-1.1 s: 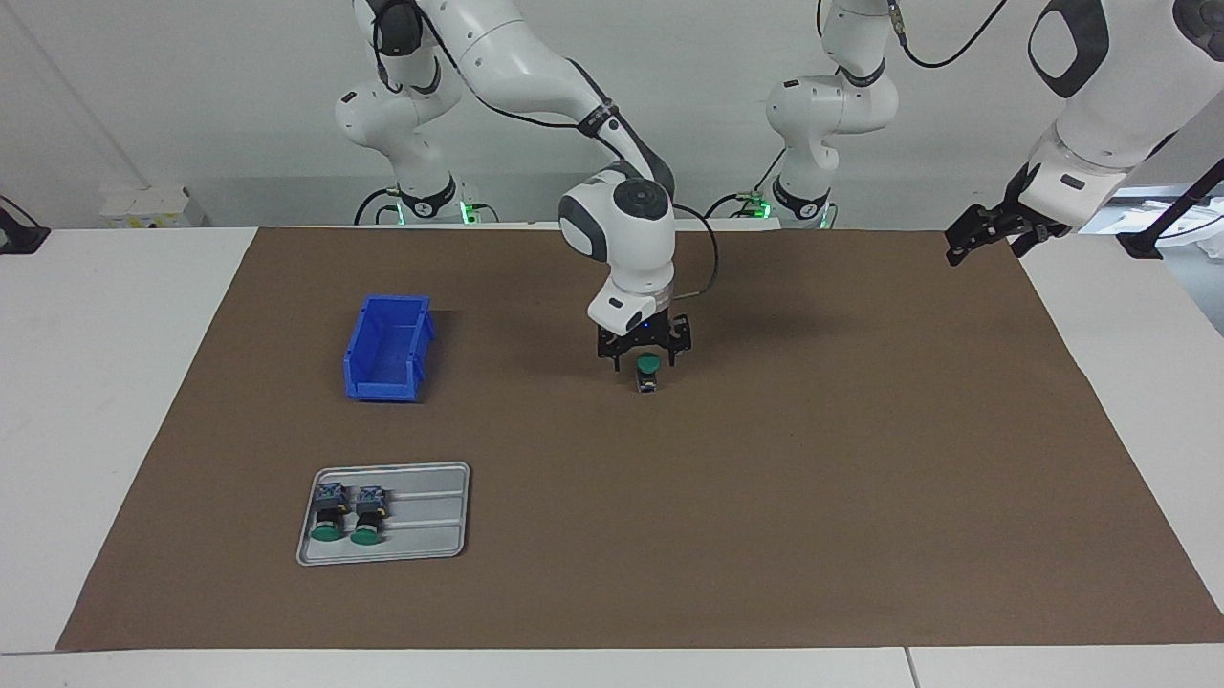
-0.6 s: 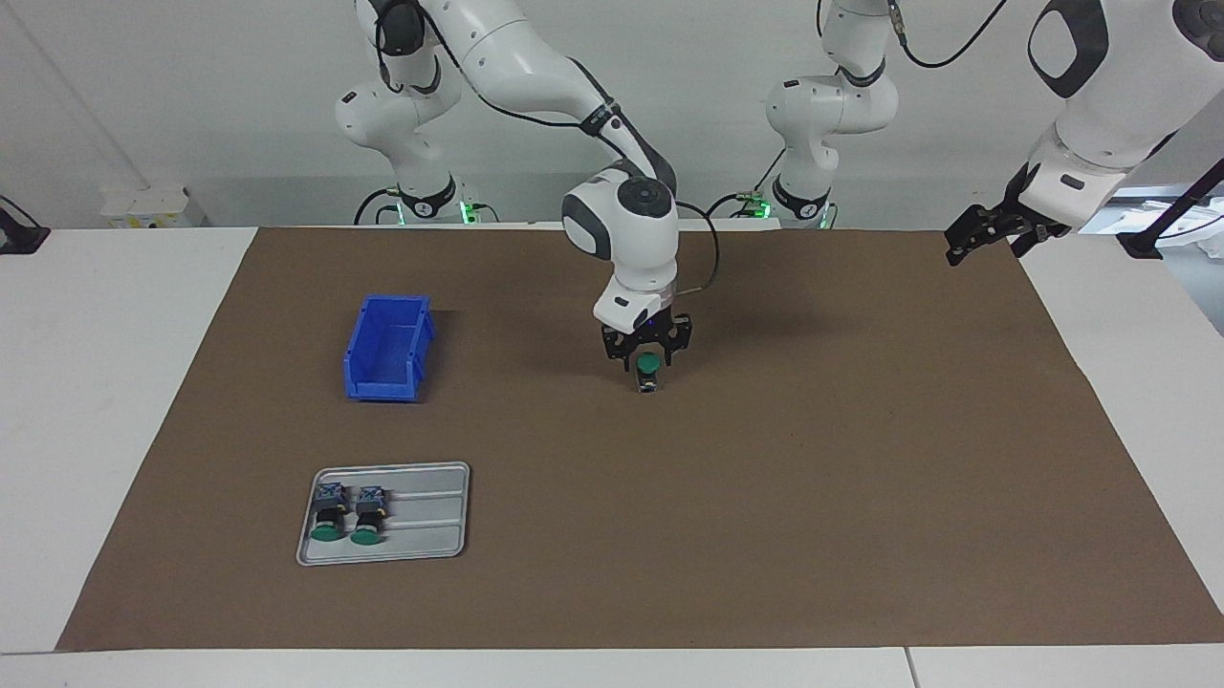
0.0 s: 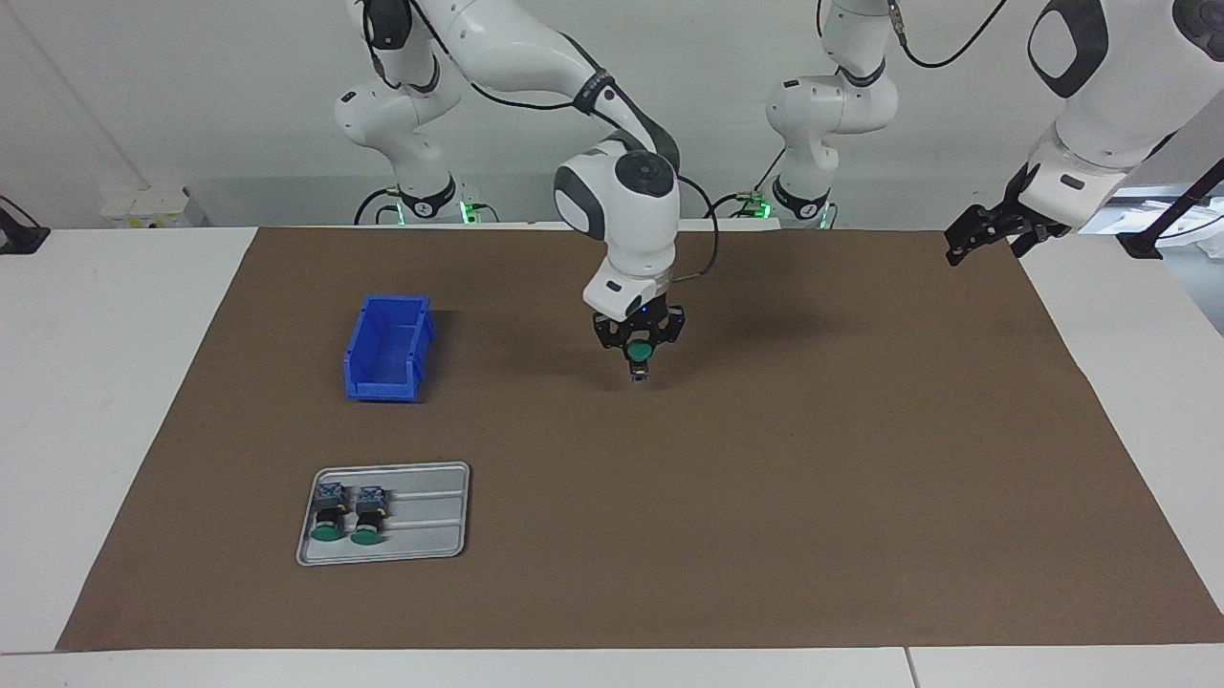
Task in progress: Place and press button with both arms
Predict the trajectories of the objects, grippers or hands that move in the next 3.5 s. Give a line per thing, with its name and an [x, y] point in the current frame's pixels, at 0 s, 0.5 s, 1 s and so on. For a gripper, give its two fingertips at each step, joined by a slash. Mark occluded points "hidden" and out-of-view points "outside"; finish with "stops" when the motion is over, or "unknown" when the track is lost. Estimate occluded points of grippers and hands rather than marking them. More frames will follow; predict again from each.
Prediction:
green push button: [639, 361] [417, 336] [356, 313] [382, 338] [386, 342] [384, 350] stops
robot's right gripper: [625, 357]/[645, 355] [409, 331]/[433, 329] [351, 310]/[372, 308] [374, 334]/[394, 331] [377, 338]/[397, 336] [376, 343]/[395, 341] [369, 344]/[399, 340] [342, 335]/[384, 330]

